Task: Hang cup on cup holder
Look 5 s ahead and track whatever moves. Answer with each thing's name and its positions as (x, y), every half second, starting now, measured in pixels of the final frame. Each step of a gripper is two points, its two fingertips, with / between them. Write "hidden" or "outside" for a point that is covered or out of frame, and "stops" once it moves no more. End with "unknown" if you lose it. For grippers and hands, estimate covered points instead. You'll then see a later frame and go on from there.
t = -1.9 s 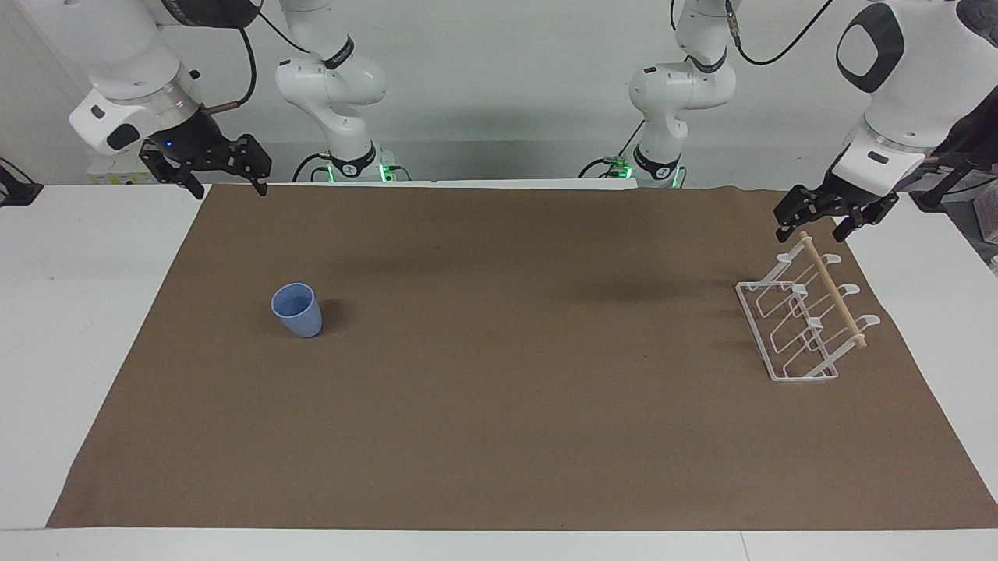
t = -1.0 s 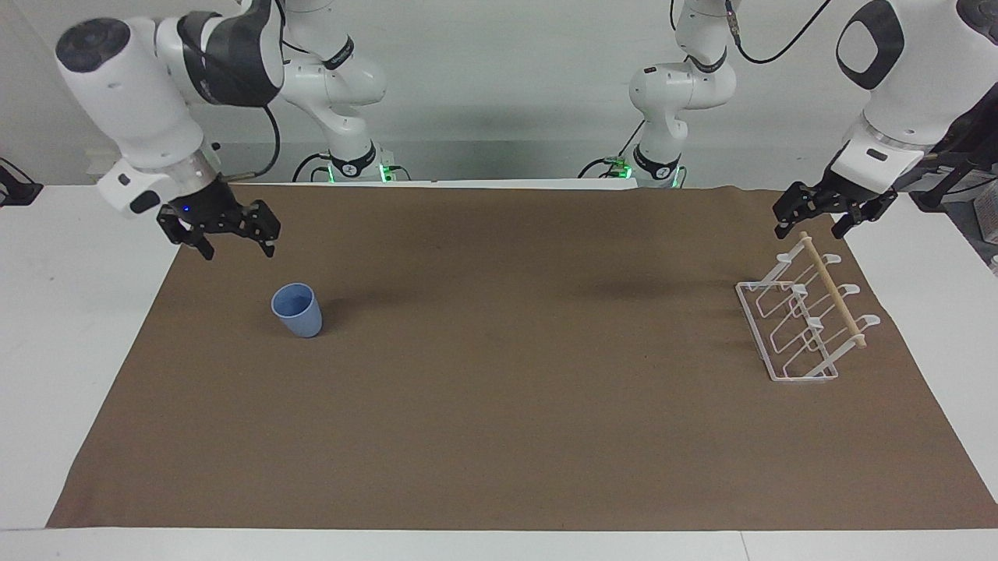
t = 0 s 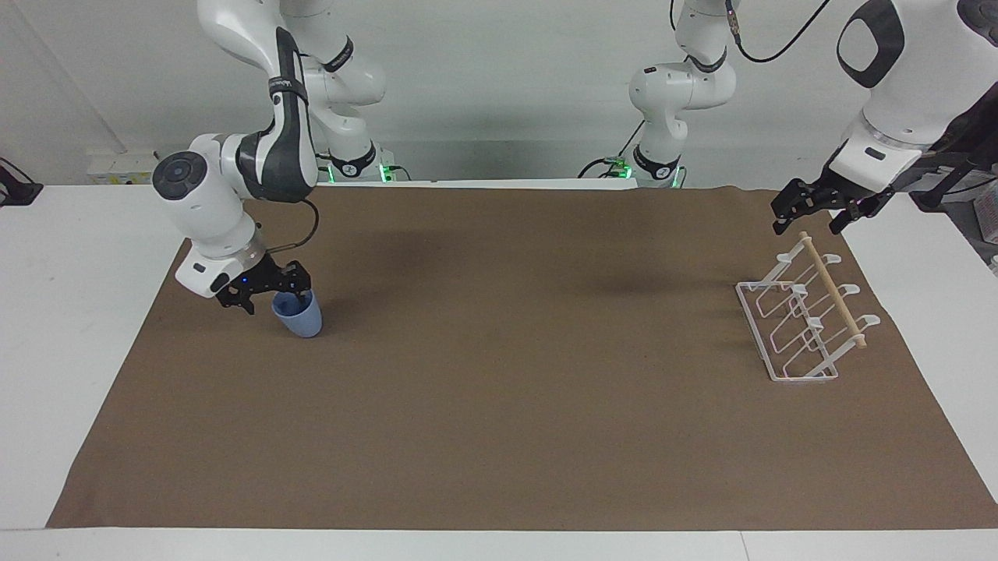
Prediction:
blue cup: (298, 310) (298, 310) (305, 304) (368, 289) (452, 265) (508, 242) (539, 233) (554, 228) (561, 226) (563, 227) (590, 243)
robot's left gripper: (780, 229)/(833, 228) (780, 228)/(832, 227) (779, 228)/(832, 227) (782, 224)/(832, 220) (759, 226)/(799, 212) (681, 248)/(691, 219) (618, 249)/(613, 213) (576, 256)/(570, 218) (564, 260)/(558, 225) (564, 259)/(558, 228) (592, 272)/(583, 241)
robot's right gripper: (256, 311)/(302, 301) (272, 314)/(294, 308) (284, 311)/(286, 310) (359, 292)/(361, 291) (435, 271)/(437, 271) (486, 244)/(487, 243) (515, 239)/(517, 238) (537, 228)/(539, 228) (542, 228)/(544, 228) (540, 230)/(546, 228) (464, 243)/(501, 235)

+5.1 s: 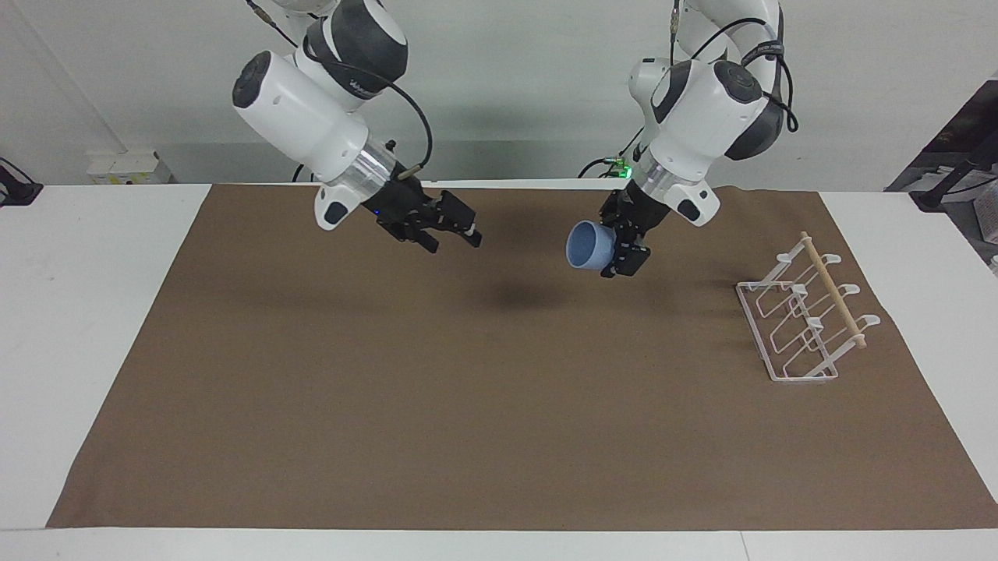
blue cup: (596, 246) (715, 269) (826, 293) (858, 310) (856, 308) (848, 312) (835, 320) (808, 332) (794, 338) stops
robot's left gripper: (606, 276)/(598, 246) (728, 293)/(717, 263) (846, 317)/(834, 282) (874, 337)/(868, 299) (874, 332)/(867, 293) (860, 336)/(855, 298) (848, 345)/(847, 308) (842, 350)/(840, 304) (856, 346)/(851, 298) (842, 323)/(840, 274) (773, 303)/(791, 262)
robot's right gripper: (438, 248)/(478, 241) (295, 240)/(347, 243) (214, 185)/(272, 191) (222, 197)/(278, 202) (226, 190)/(281, 195) (218, 191)/(272, 196) stops

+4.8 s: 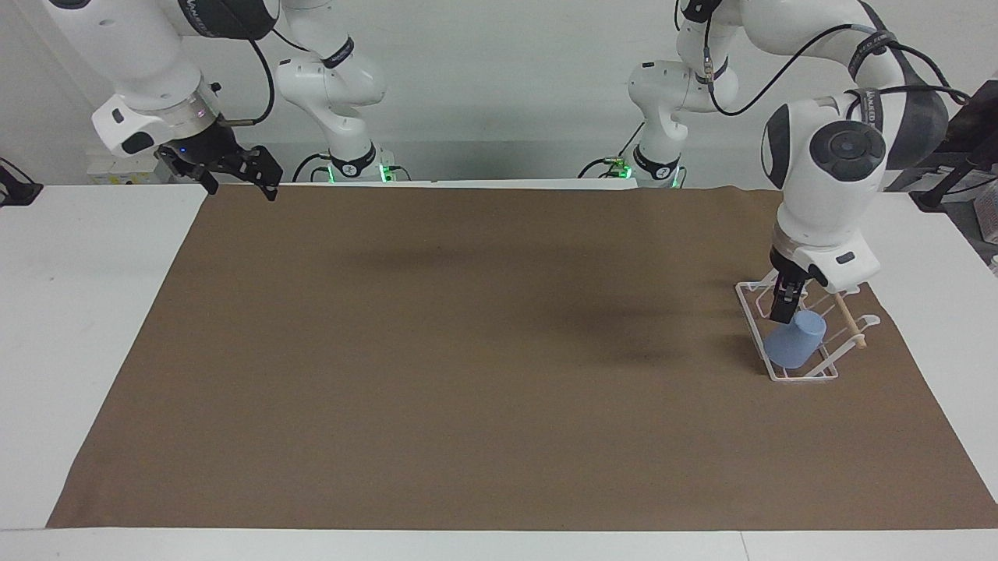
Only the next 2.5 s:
robot's left gripper: (781, 316)/(790, 272) (760, 286)/(797, 258) (773, 270)/(824, 261) (787, 254)/(838, 246) (791, 237)/(845, 233) (792, 242)/(846, 238)

